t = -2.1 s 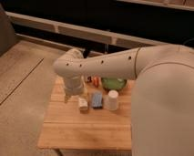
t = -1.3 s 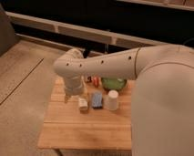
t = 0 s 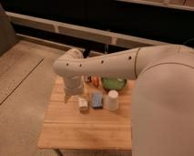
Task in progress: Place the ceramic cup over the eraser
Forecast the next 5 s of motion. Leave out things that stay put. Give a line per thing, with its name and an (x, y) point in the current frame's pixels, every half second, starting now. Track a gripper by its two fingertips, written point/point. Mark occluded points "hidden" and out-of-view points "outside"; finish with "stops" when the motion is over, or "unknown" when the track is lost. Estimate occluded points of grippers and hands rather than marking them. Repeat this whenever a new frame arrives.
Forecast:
robot's right gripper: (68, 103)/(87, 101) (74, 95)/(92, 92) (88, 84)/(107, 82) (90, 83)/(109, 82) (111, 88)/(129, 93) (113, 90)/(131, 95) (109, 89)/(126, 93) (108, 91)/(125, 95) (105, 92)/(121, 96) (103, 97)/(119, 99) (105, 99)/(122, 100)

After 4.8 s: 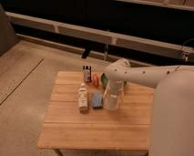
white ceramic cup: (113, 100) (113, 100) (113, 99) (112, 94) (110, 79) (109, 70) (107, 65) (99, 56) (90, 59) (89, 59) (85, 58)
robot's right gripper: (105, 99)/(121, 101) (108, 97)/(124, 98) (109, 98)/(120, 98) (112, 93)/(114, 93) (109, 75)/(110, 75) (108, 67)/(110, 67) (109, 61)/(111, 61) (100, 54)/(102, 54) (92, 57)/(93, 56) (90, 56)/(92, 56) (87, 55)/(88, 54)

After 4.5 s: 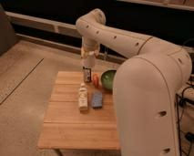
white ceramic cup: (89, 59) (85, 58) (80, 57) (82, 58) (86, 57) (88, 58) (88, 60) (89, 63) (90, 67) (91, 71) (90, 72)
robot's right gripper: (90, 56)/(92, 56) (87, 55)/(88, 54) (81, 53)/(82, 53) (83, 57)/(84, 56) (86, 55)/(87, 55) (88, 55)/(89, 55) (87, 58)/(88, 58) (89, 60)/(91, 60) (90, 65)/(91, 64) (91, 68)/(92, 68) (90, 70)/(91, 69)

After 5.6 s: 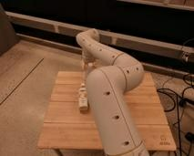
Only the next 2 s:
robot's right gripper: (90, 69)/(91, 69) (90, 69)/(91, 69) (88, 73)/(89, 73) (88, 73)/(89, 73) (85, 75)/(92, 72)

